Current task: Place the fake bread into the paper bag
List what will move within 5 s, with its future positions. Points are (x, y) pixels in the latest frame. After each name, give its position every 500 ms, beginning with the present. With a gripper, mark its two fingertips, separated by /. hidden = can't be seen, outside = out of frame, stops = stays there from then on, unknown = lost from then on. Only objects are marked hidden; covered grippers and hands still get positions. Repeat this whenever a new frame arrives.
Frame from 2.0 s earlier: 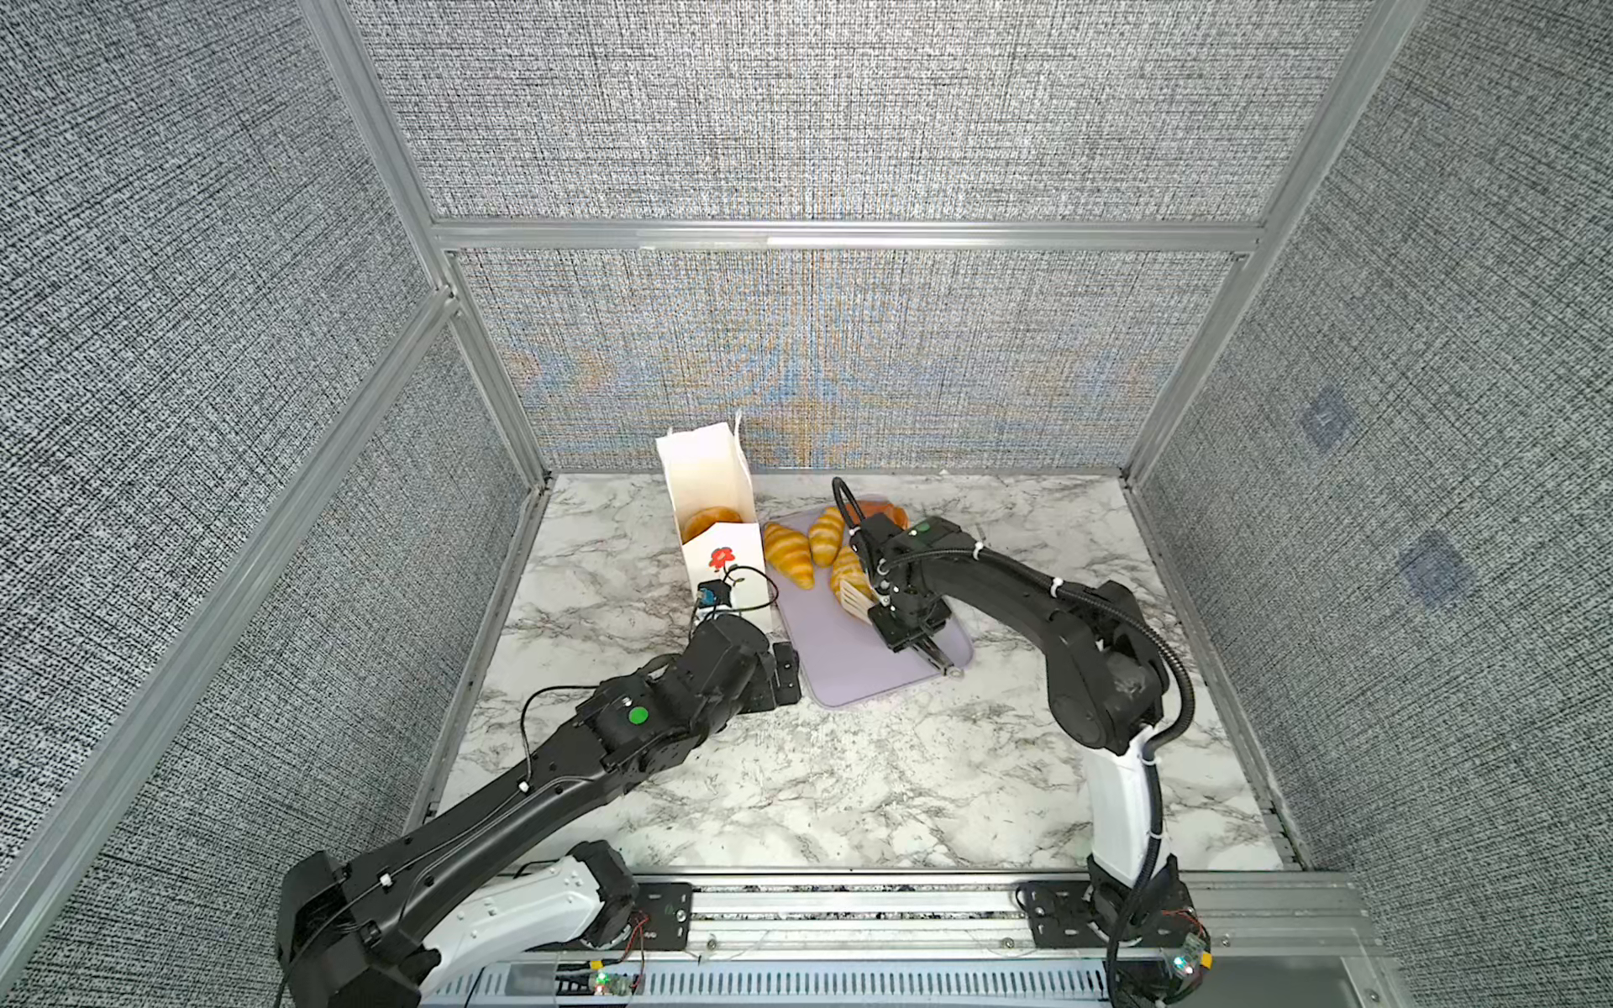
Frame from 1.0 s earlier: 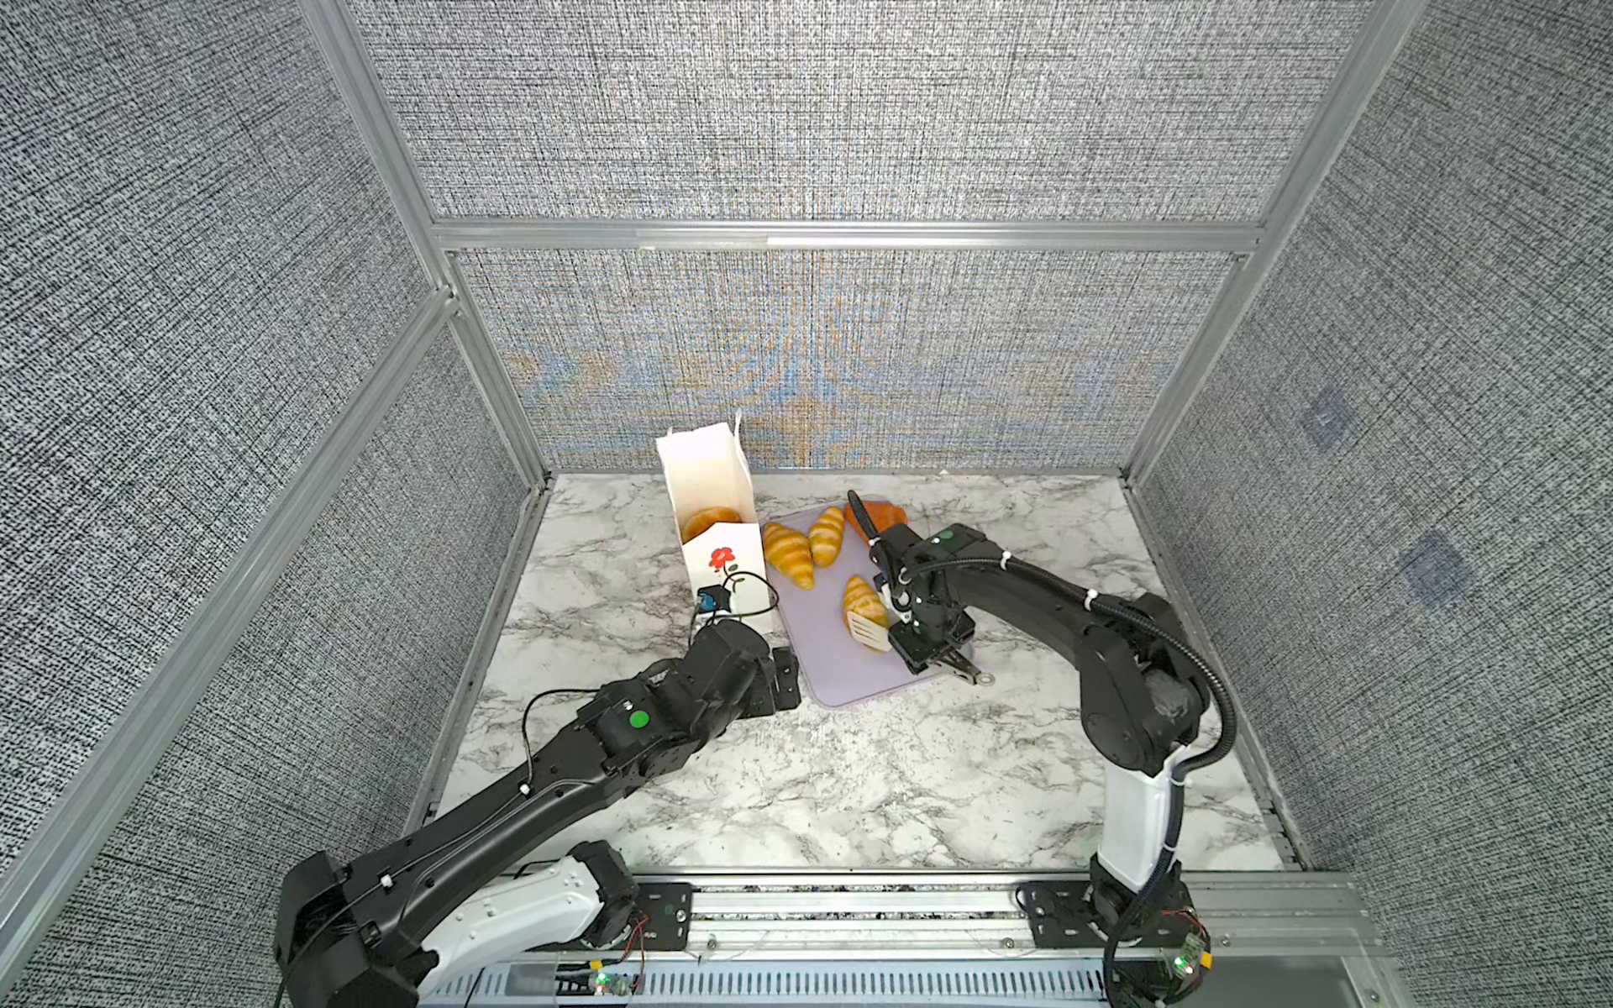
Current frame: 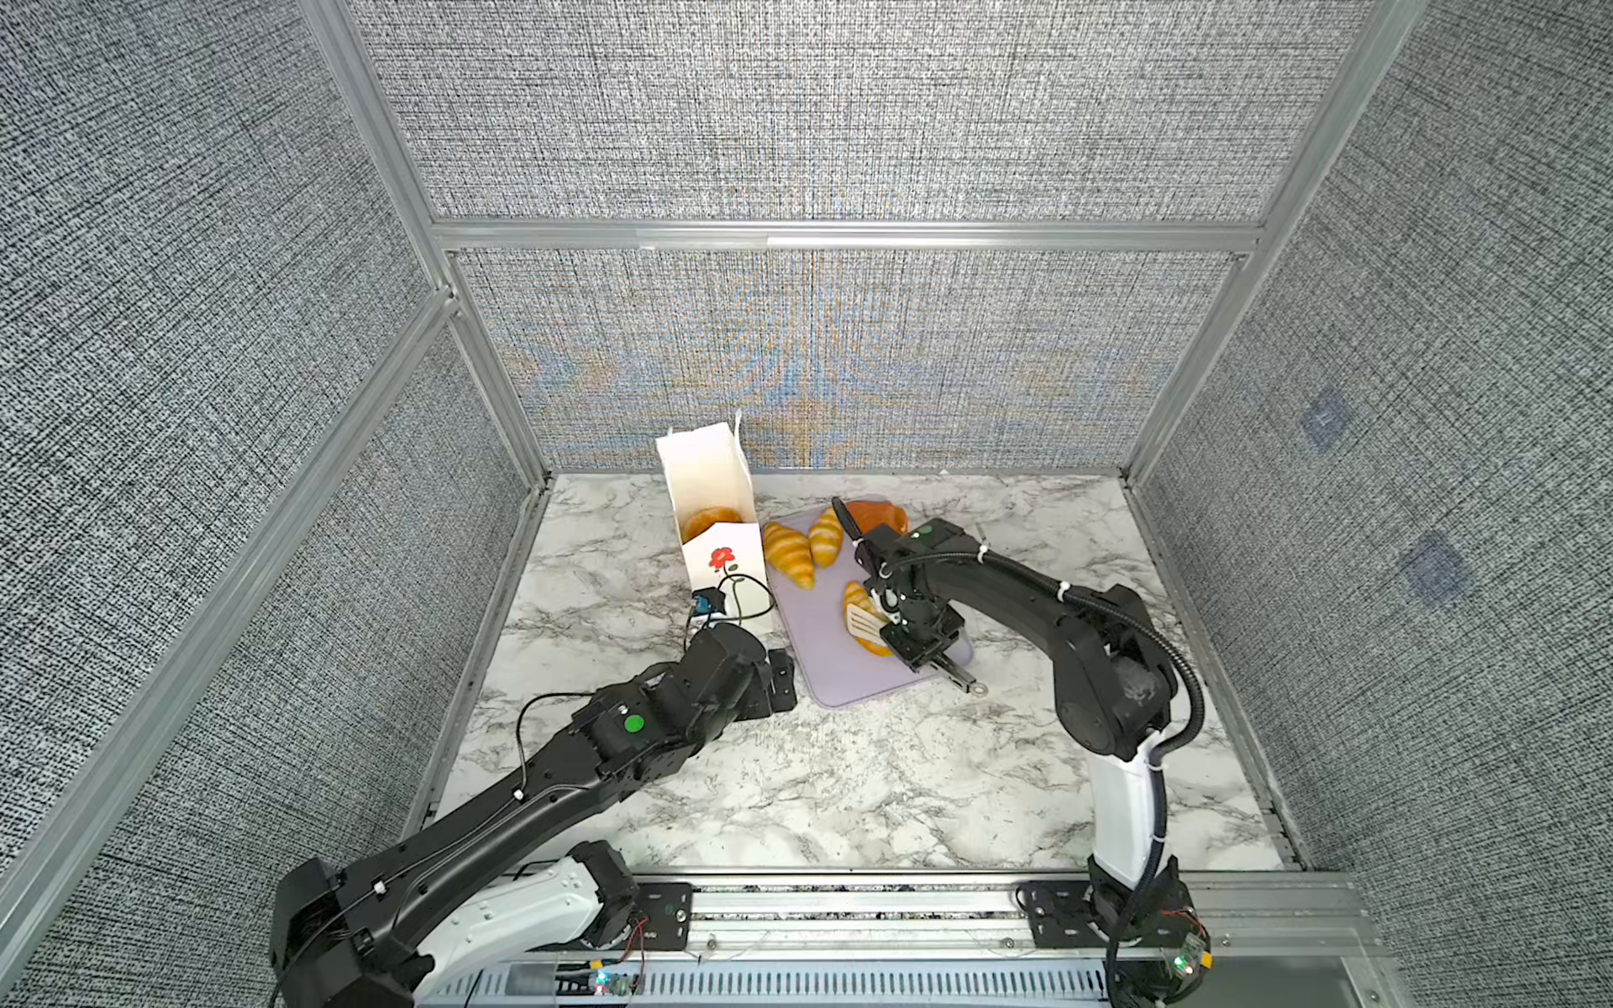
golden croissant: (864, 617) (862, 605) (844, 592) (813, 563) (779, 530) (743, 499) (718, 476) (715, 468) (713, 481) (713, 524) (713, 529)
left gripper: (728, 655)/(781, 650) (721, 653)/(774, 648) (728, 648)/(781, 643) (720, 635)/(773, 632) (703, 625)/(756, 620) (682, 620)/(735, 614) (670, 620)/(723, 612) (672, 625)/(725, 619) (676, 627)/(729, 622) (682, 627)/(735, 622) (716, 625)/(769, 625)
right gripper: (847, 610)/(870, 595) (844, 595)/(862, 585) (829, 582)/(847, 575) (800, 553)/(820, 541) (765, 520)/(788, 505) (731, 489)/(754, 474) (706, 464)/(731, 451) (699, 457)/(726, 443) (696, 456)/(732, 440) (698, 463)/(752, 443) (767, 507)/(820, 481)

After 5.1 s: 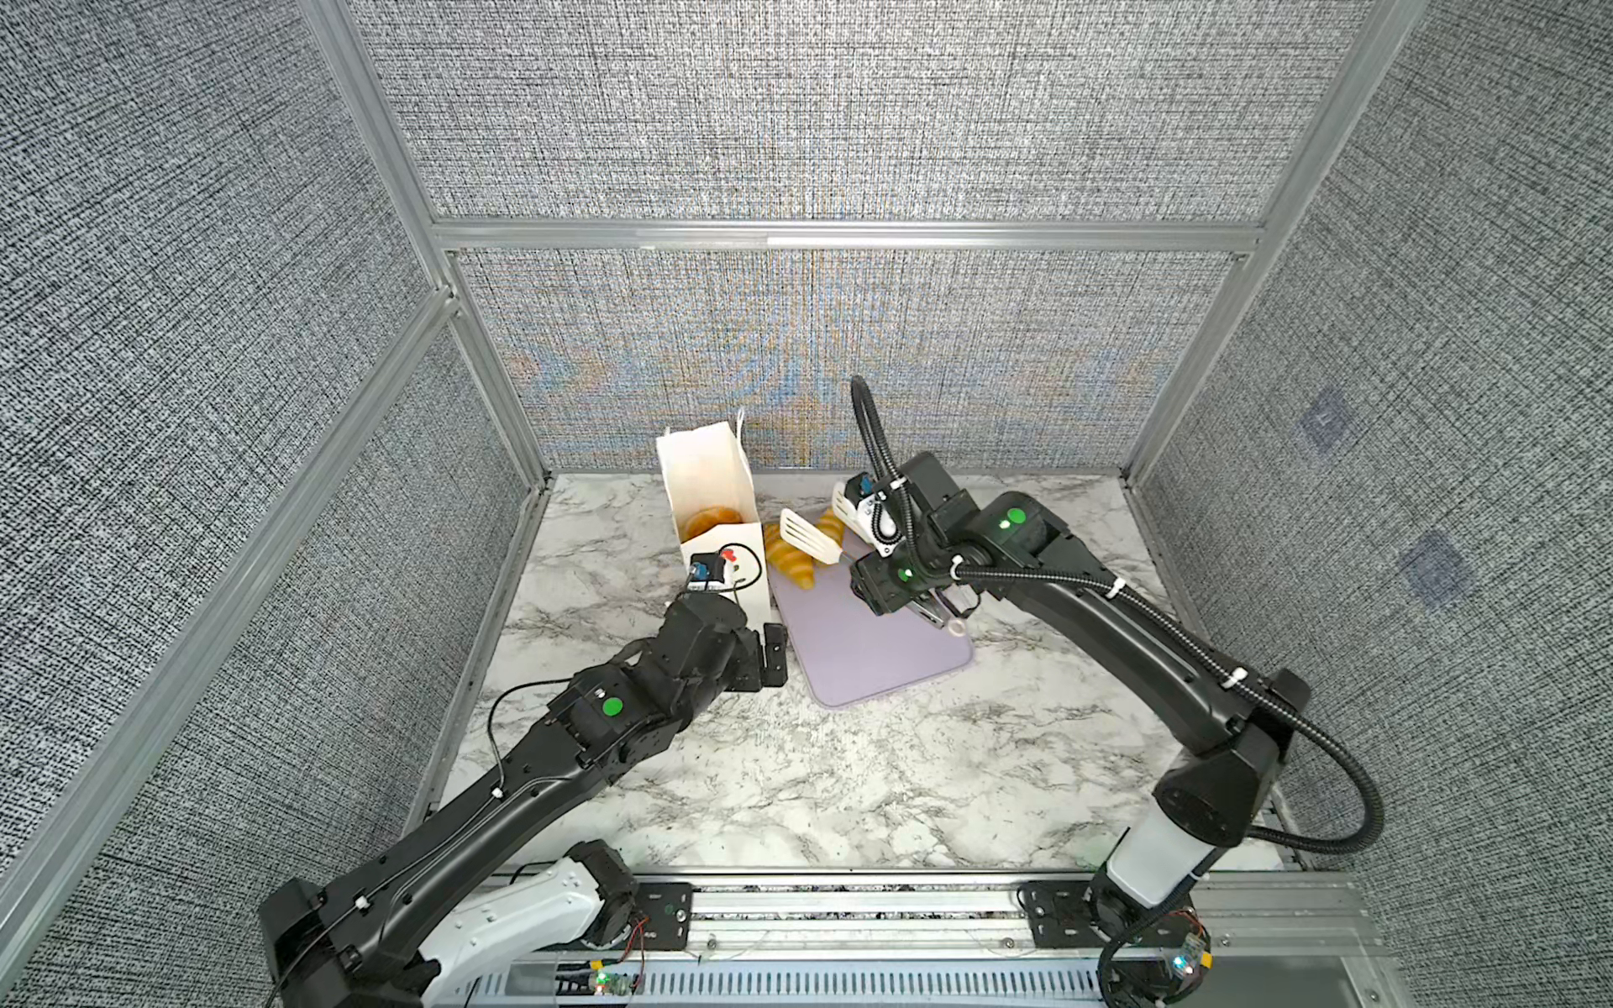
flat orange-brown pastry: hidden (877, 524) (876, 524) (874, 524) (873, 530) (880, 557) (887, 584) (885, 592) (878, 588) stops
left gripper: (723, 625)/(776, 625) (755, 646)/(806, 648) (778, 655)/(828, 658) (791, 654)/(841, 658) (801, 653)/(851, 658) (800, 655)/(850, 660) (799, 657)/(848, 662) (798, 659)/(847, 664) (797, 660)/(847, 665) (790, 658)/(838, 662) (781, 657)/(831, 660)
right gripper: (781, 517)/(834, 489) (876, 554)/(908, 527) (882, 552)/(912, 525) (874, 545)/(902, 520) (868, 544)/(896, 522) (875, 568)/(902, 548) (882, 593)/(908, 574) (880, 600)/(905, 582) (871, 596)/(896, 578) (870, 591)/(892, 574) (874, 582)/(890, 572)

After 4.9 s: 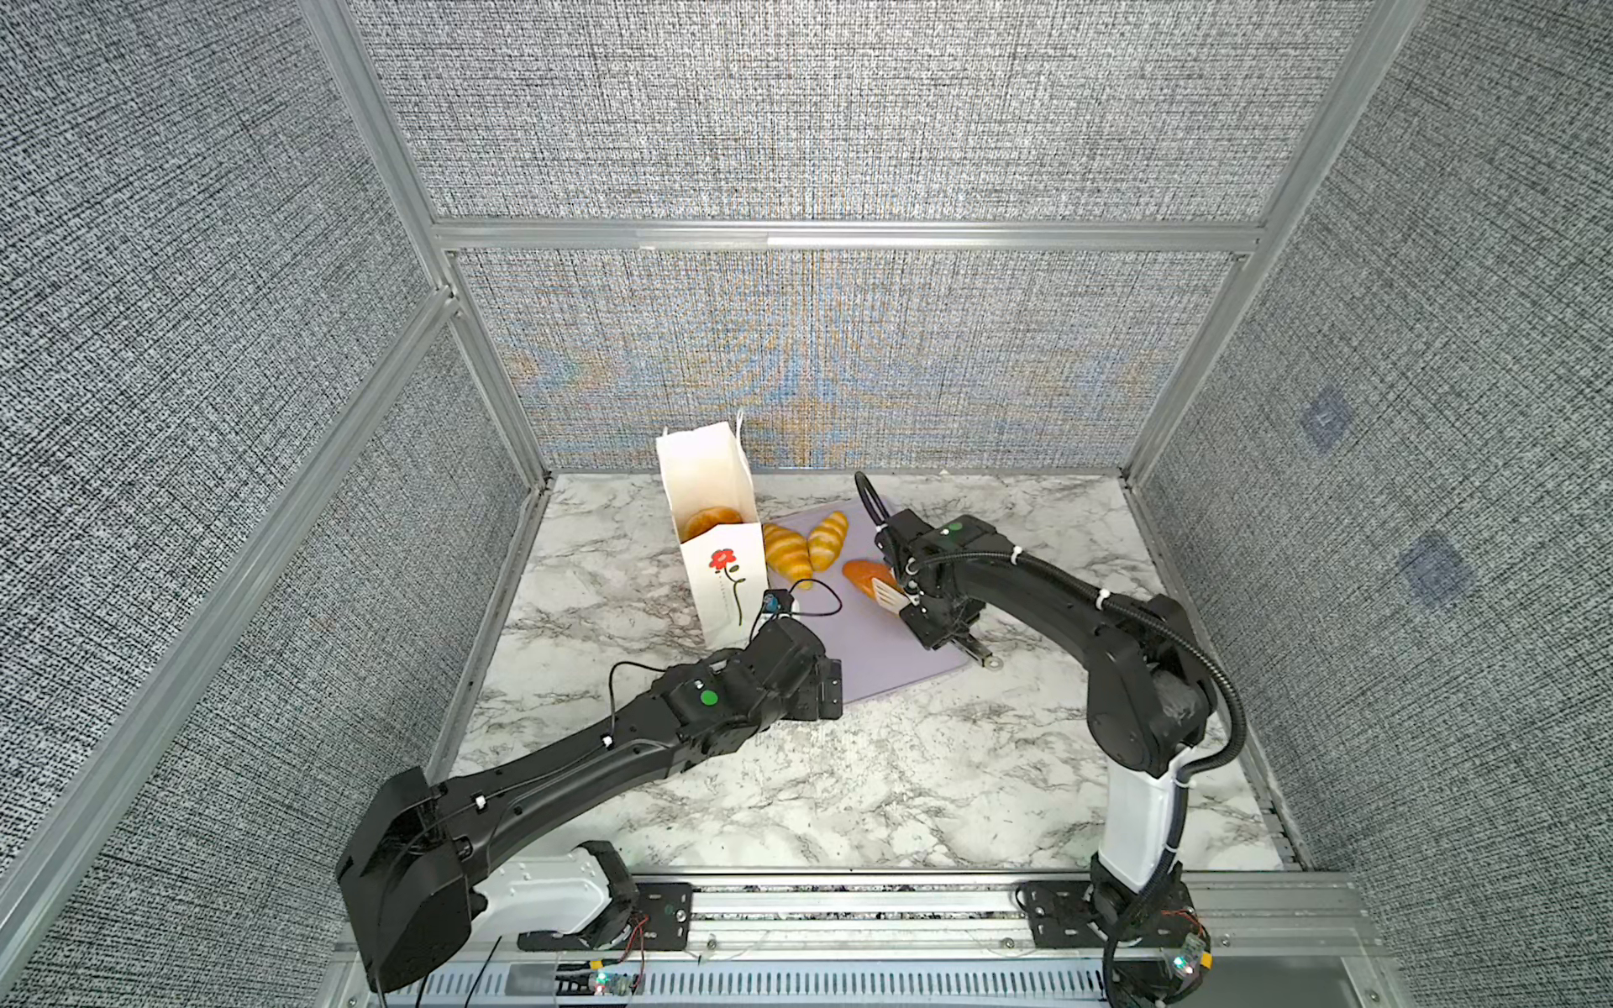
flat orange-brown pastry: (875, 582) (872, 582) (864, 569) (848, 544) (827, 505) (798, 465) (740, 441) (701, 440) (697, 455) (700, 453) (705, 510)
left gripper: (781, 658)/(832, 660) (779, 654)/(830, 656) (774, 644)/(826, 648) (764, 631)/(817, 635) (744, 613)/(798, 614) (715, 591)/(771, 590) (676, 589)/(733, 583) (651, 592)/(709, 584) (646, 599)/(704, 592) (653, 606)/(711, 598) (660, 607)/(718, 602)
right gripper: (875, 582)/(890, 572) (872, 582)/(890, 570) (863, 569)/(882, 556) (847, 547)/(868, 533) (830, 508)/(853, 498) (804, 471)/(829, 461) (746, 451)/(770, 441) (707, 452)/(730, 441) (702, 463)/(725, 453) (705, 458)/(743, 449) (710, 447)/(762, 435)

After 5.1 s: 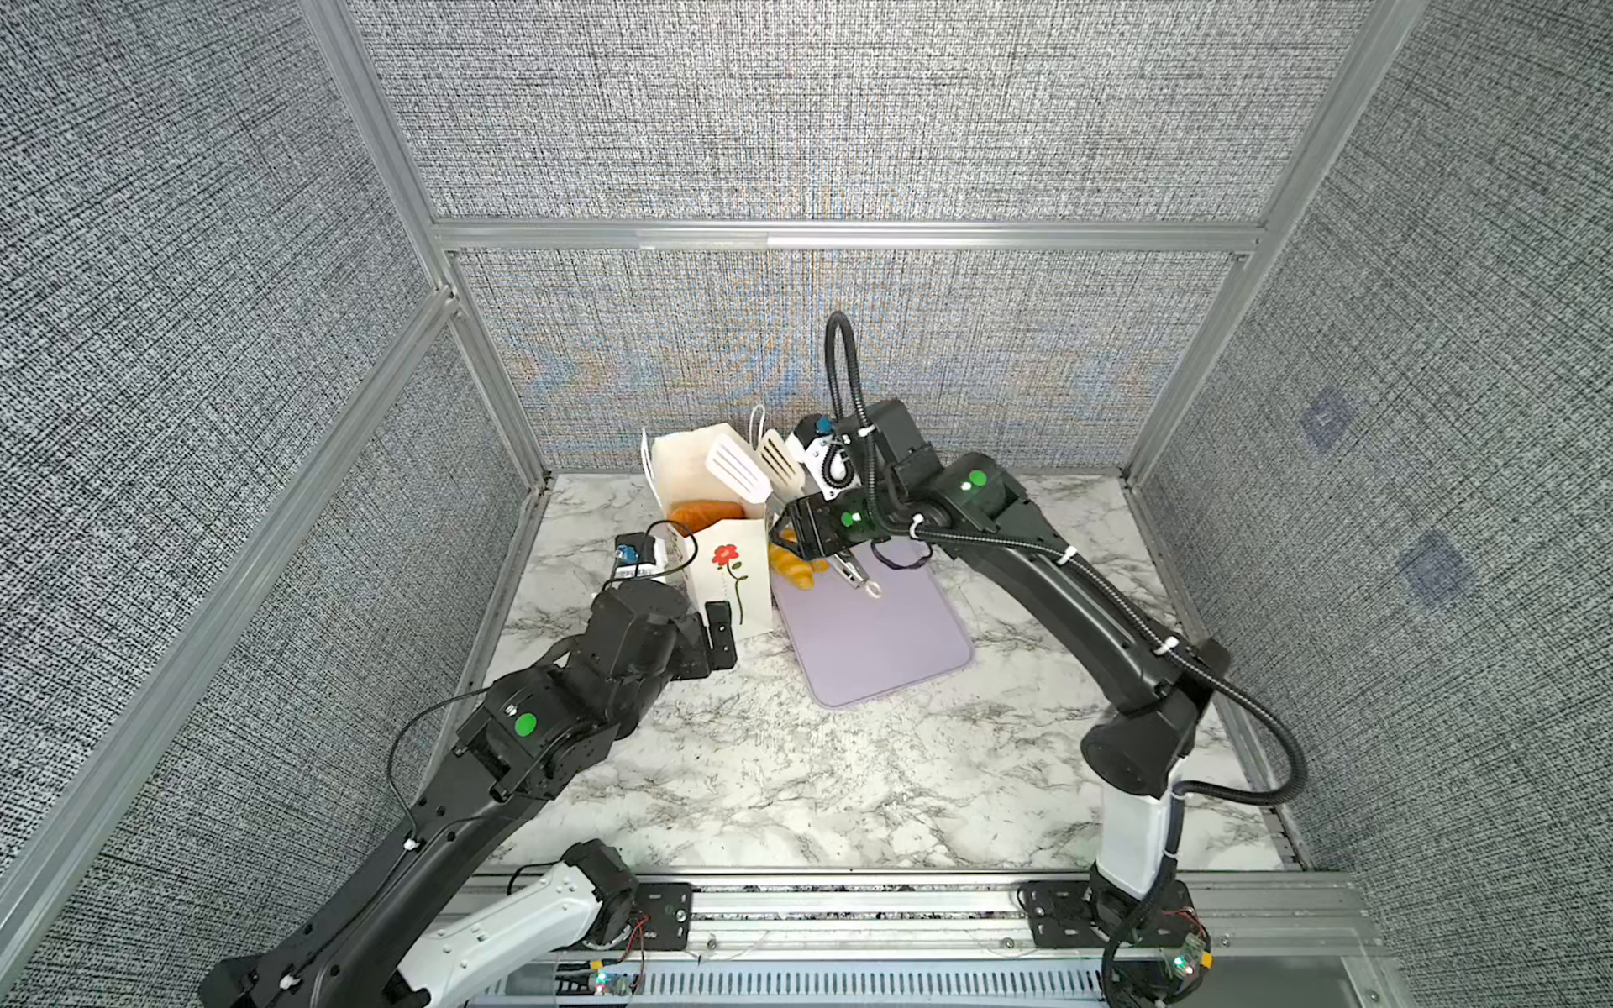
large striped croissant: (789, 554) (789, 554) (789, 554) (789, 554) (788, 553) (786, 552) (786, 558) (803, 581) (823, 601) stops
left gripper: (660, 607)/(718, 602) (681, 622)/(736, 617) (702, 648)/(756, 643) (709, 665)/(761, 660) (710, 670)/(760, 665) (713, 670)/(763, 665) (711, 670)/(762, 665) (714, 671)/(764, 666) stops
right gripper: (711, 446)/(764, 433) (799, 481)/(852, 469) (813, 548)/(857, 526) (804, 581)/(844, 557) (793, 578)/(830, 557) (791, 568)/(822, 547) (802, 569)/(828, 549) (822, 592)/(847, 570) (838, 621)/(861, 593) (823, 618)/(855, 590) (810, 608)/(843, 583)

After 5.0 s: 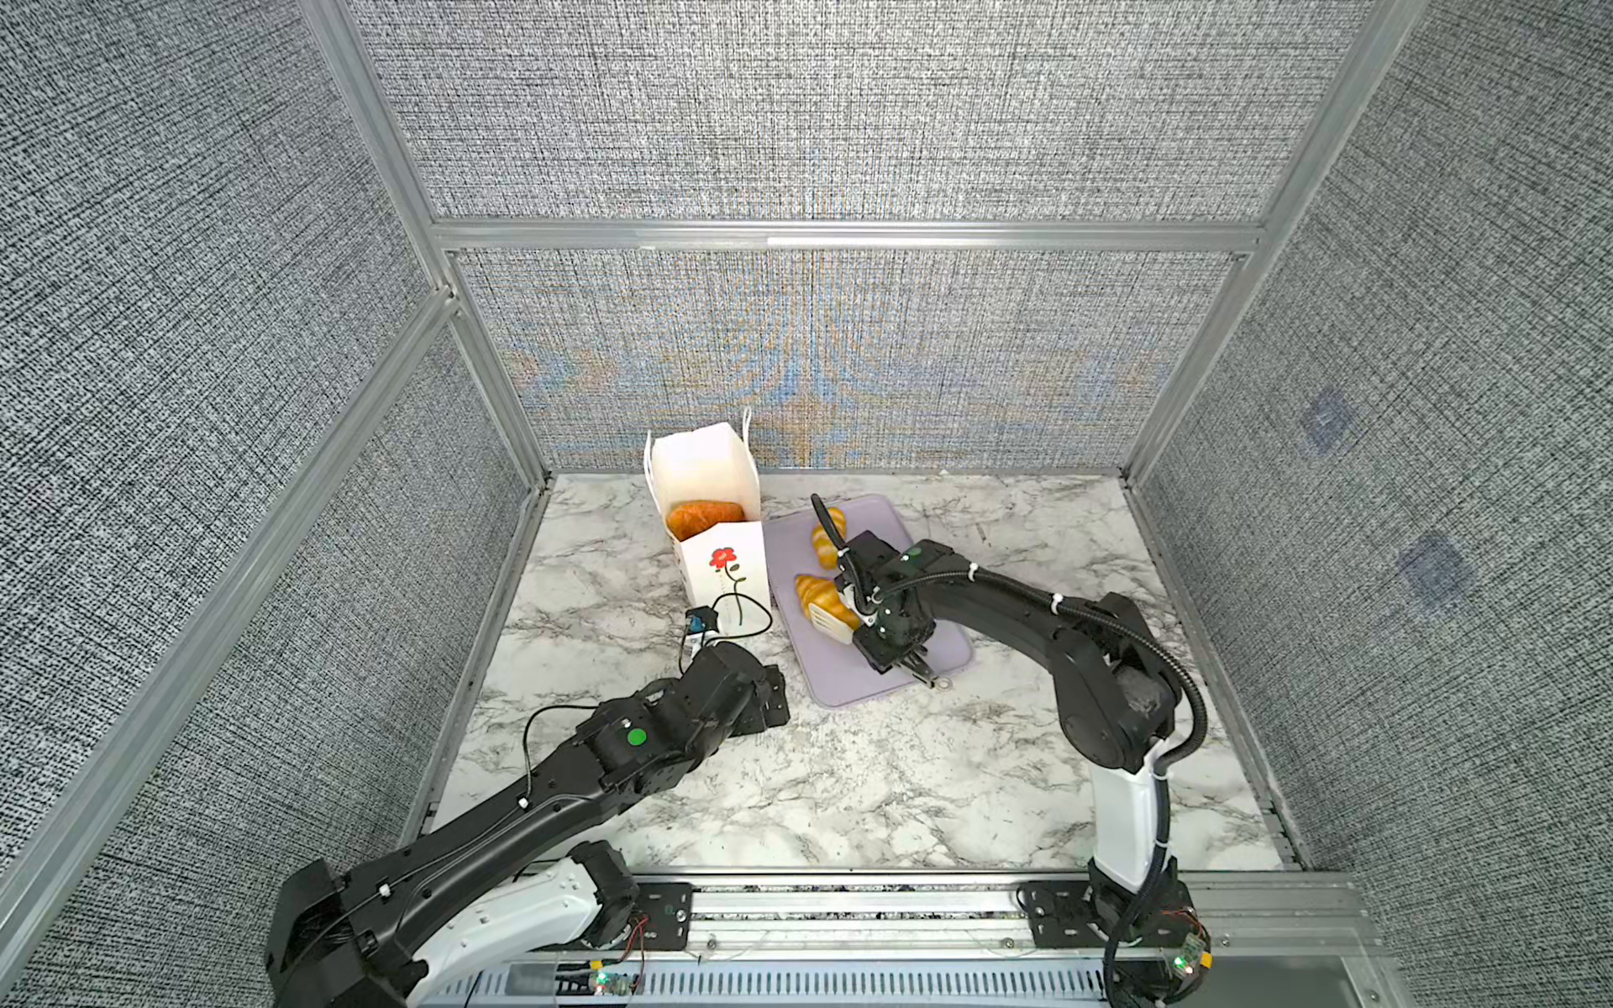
large striped croissant: (824, 602) (824, 606) (824, 602) (824, 587) (814, 564) (806, 519) (784, 473) (752, 437) (713, 444) (699, 465) (689, 524)
left gripper: (726, 673)/(776, 668) (720, 669)/(771, 664) (716, 668)/(766, 663) (731, 658)/(784, 655) (731, 650)/(784, 648) (716, 635)/(771, 631) (704, 628)/(759, 622) (692, 626)/(747, 618) stops
right gripper: (809, 607)/(842, 582) (817, 607)/(838, 590) (819, 600)/(837, 587) (822, 587)/(839, 575) (814, 562)/(834, 549) (806, 519)/(831, 506) (786, 475)/(812, 460) (755, 442)/(782, 424) (715, 445)/(740, 430) (703, 450)/(732, 434) (701, 447)/(749, 427)

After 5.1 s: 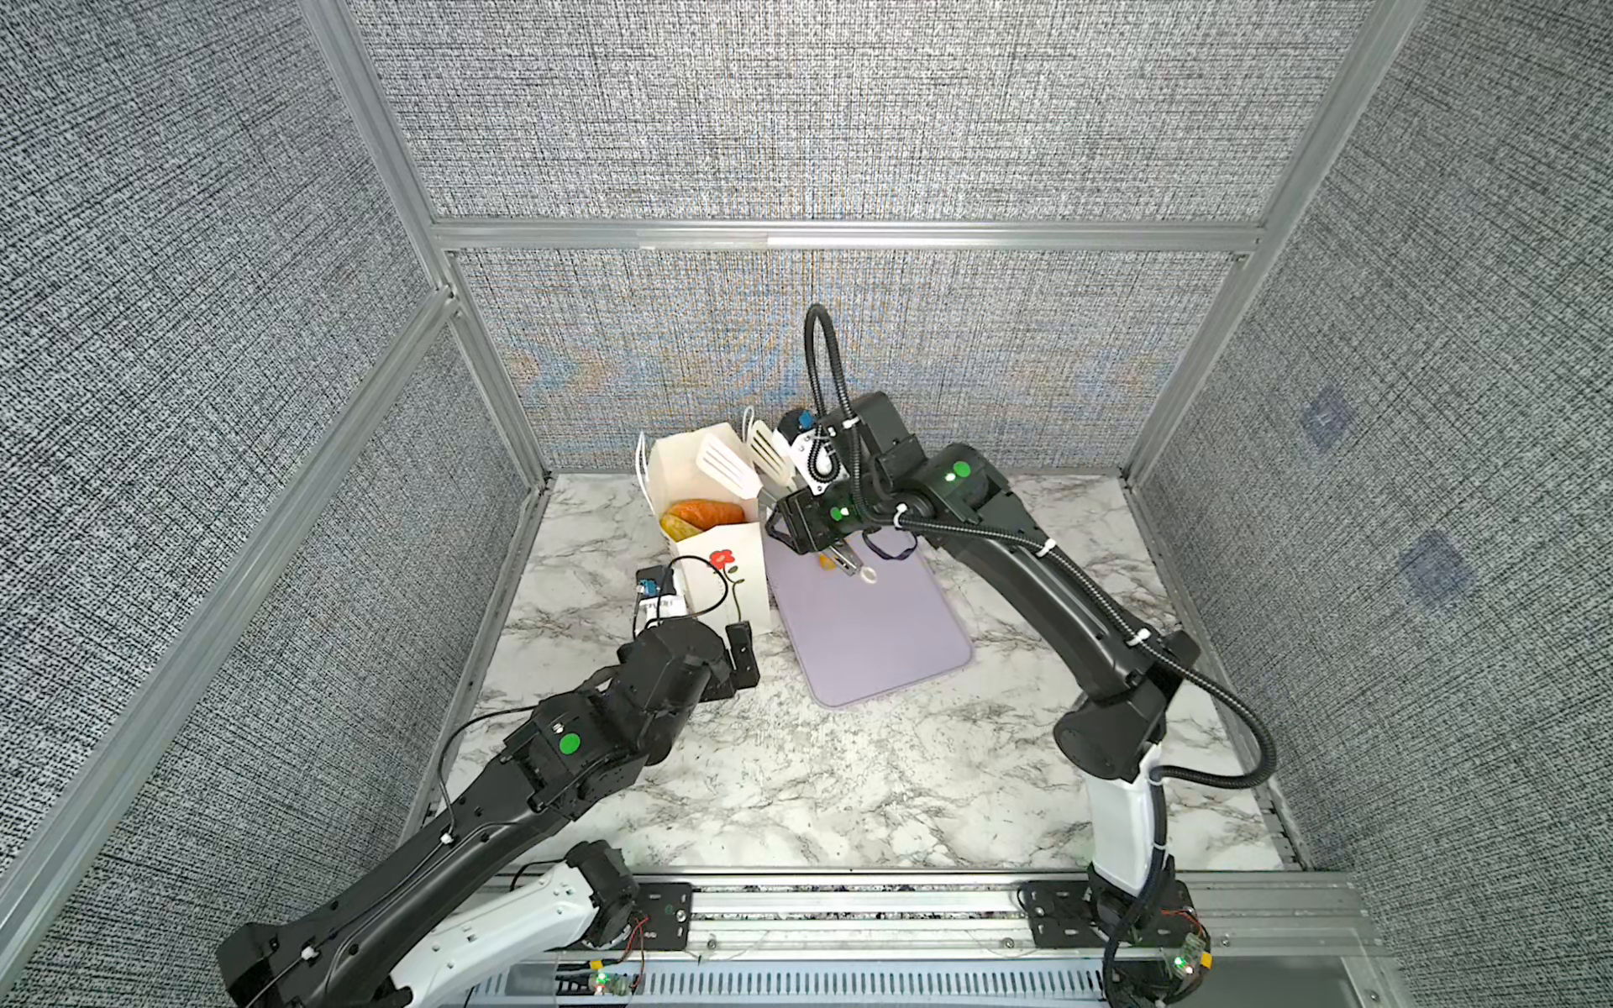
left gripper: (683, 633)/(738, 622) (691, 636)/(744, 629) (719, 631)/(772, 626) (743, 638)/(795, 636) (751, 651)/(801, 648) stops
right gripper: (701, 446)/(751, 426) (776, 471)/(832, 450) (842, 498)/(899, 482) (859, 541)/(910, 521) (842, 558)/(887, 536) (823, 551)/(862, 532) (820, 546)/(856, 528) (837, 579)/(875, 558) (834, 572)/(872, 550) (819, 546)/(855, 527) (819, 532)/(852, 514)

